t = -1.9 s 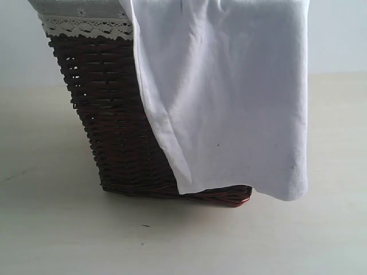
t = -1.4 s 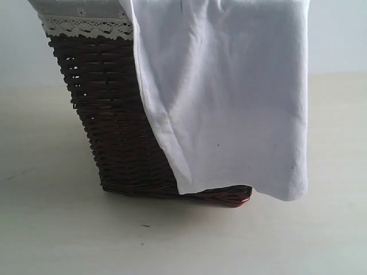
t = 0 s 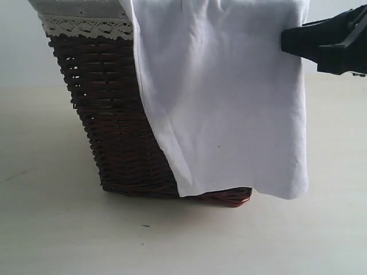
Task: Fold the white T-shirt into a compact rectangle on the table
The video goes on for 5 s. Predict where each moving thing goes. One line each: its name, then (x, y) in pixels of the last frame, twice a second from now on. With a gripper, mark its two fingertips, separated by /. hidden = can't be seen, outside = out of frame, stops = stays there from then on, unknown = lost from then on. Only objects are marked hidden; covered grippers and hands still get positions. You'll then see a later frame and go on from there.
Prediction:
white T-shirt: (227, 89) (276, 56) hidden (264, 140) (205, 120) (181, 122) (205, 148) (224, 170) (223, 178) (222, 186) (219, 184)
brown wicker basket: (173, 97) (177, 96) (182, 97) (182, 97) (182, 97) (184, 90) (185, 78) (187, 68) (188, 69) (189, 71) (190, 72)
robot's left gripper: outside outside outside outside outside outside outside outside (36, 185)/(36, 185) (134, 249)/(140, 261) (159, 269)/outside
robot's right gripper: (276, 39)/(291, 33) outside outside outside outside (237, 19)/(236, 18) (250, 58)/(250, 57) (246, 18)/(247, 18) outside (187, 69)/(192, 59) (189, 133)/(192, 125)

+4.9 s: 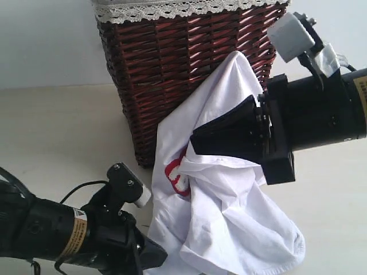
white T-shirt: (221, 183) (213, 186) (213, 186) (213, 186) (213, 186) (213, 186) (213, 186) (213, 186) (213, 186) (217, 184) (232, 183)
robot's left gripper: (164, 261)/(165, 263) (105, 227)/(105, 227) (87, 145)/(87, 145) (55, 25)/(55, 25) outside (6, 35)/(7, 35) (56, 127)/(57, 127) (94, 183)/(95, 184) (95, 183)/(96, 183) (107, 219)/(108, 220) (139, 264)/outside
robot's right gripper: (188, 144)/(190, 139) (195, 111)/(200, 103) (212, 88)/(222, 78) (301, 15)/(318, 9) outside outside (302, 148)/(303, 148) (273, 247)/(283, 232) (241, 258)/(245, 251) (270, 221)/(271, 220) (308, 166)/(309, 165)

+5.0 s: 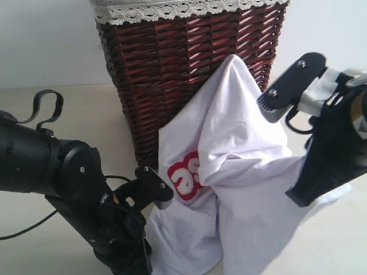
white T-shirt: (232, 183) (244, 195) (174, 205) (135, 203) (135, 203) (133, 206) (131, 209) (131, 211) (135, 219) (145, 225) (154, 230)
robot's left gripper: (139, 264)/outside (61, 227)/(61, 228) outside (73, 183)/(75, 184) (71, 270)/(71, 270) outside (32, 227)/(33, 227) outside outside (15, 250)/(15, 250) outside
robot's right gripper: (308, 166)/(309, 165) outside (336, 263)/(341, 226) (257, 184)/(257, 183) (267, 187)/(267, 187) (293, 217)/(293, 217) (295, 215)/(295, 215) (276, 226)/(276, 226) (292, 238)/(292, 238) outside (344, 264)/(344, 264)

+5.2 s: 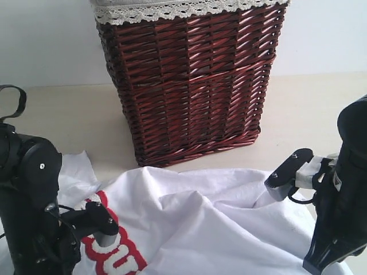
white T-shirt: (158, 232) (156, 234) (152, 240) (154, 241) (154, 239) (142, 230) (129, 220) (126, 217) (126, 217) (128, 214) (131, 212)
robot's left gripper: outside outside outside outside (25, 250)/(26, 250) (28, 209)/(28, 209) (54, 141)/(54, 141) (60, 117)/(60, 117) (45, 154)/(45, 154) (44, 176)/(45, 176) (60, 182)/(60, 182)
robot's right gripper: (333, 258)/(333, 258) (324, 254)/(324, 254) (324, 254)/(324, 253) (307, 233)/(307, 233) (285, 198)/(286, 197) (274, 175)/(275, 175) (261, 168)/(264, 166) (264, 187)/(274, 179) (246, 203)/(256, 195) (261, 177)/(261, 176) (277, 123)/(279, 118)

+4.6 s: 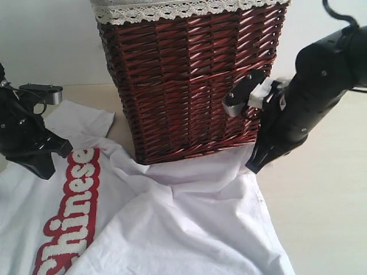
white T-shirt: (129, 214) (132, 212) (132, 212) (132, 212) (143, 214) (149, 216) stops
brown wicker basket: (190, 73) (192, 71) (192, 71) (192, 71) (192, 71) (191, 72) (191, 73) (191, 73) (191, 73) (190, 67) (191, 53)
robot's left gripper: (50, 176)/(50, 176) (69, 196)/(69, 196) outside (54, 252)/(62, 263) (26, 236)/(26, 237) (39, 241)/(39, 241) (76, 269)/(76, 269) outside (90, 246)/(100, 274) (147, 125)/(147, 126) (132, 94)/(133, 94)
robot's right gripper: (265, 155)/(265, 154) (271, 128)/(284, 104) (257, 141)/(271, 125) outside outside outside (260, 225)/(260, 224) (262, 241)/(266, 220) (260, 206)/(272, 194) (203, 106)/(214, 100) (223, 88)/(223, 87)

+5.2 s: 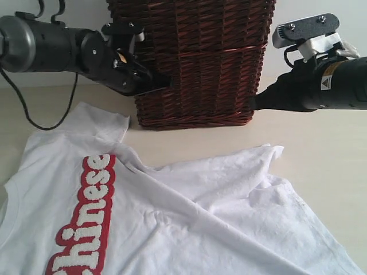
white T-shirt: (150, 216) (153, 217) (155, 217) (157, 217) (159, 215) (161, 214) (162, 213) (162, 213) (168, 211) (178, 209) (186, 207)
robot's left gripper: (155, 92)/(156, 92) (90, 53)/(90, 53) (68, 71)/(69, 71) (69, 75)/(69, 76) (71, 76)/(71, 76) (71, 84)/(72, 84) (72, 85)/(73, 85) (73, 85)/(73, 85) (74, 89)/(75, 89) (74, 88)/(75, 88) (70, 126)/(70, 126)
robot's right gripper: (270, 94)/(270, 94) (278, 150)/(294, 147) (262, 167)/(271, 165) (275, 156)/(286, 151) (275, 156)/(288, 150) (270, 145)/(270, 145) (267, 130)/(267, 130) (280, 123)/(280, 123) (250, 140)/(251, 140) (253, 138)/(253, 138) (287, 136)/(287, 136)

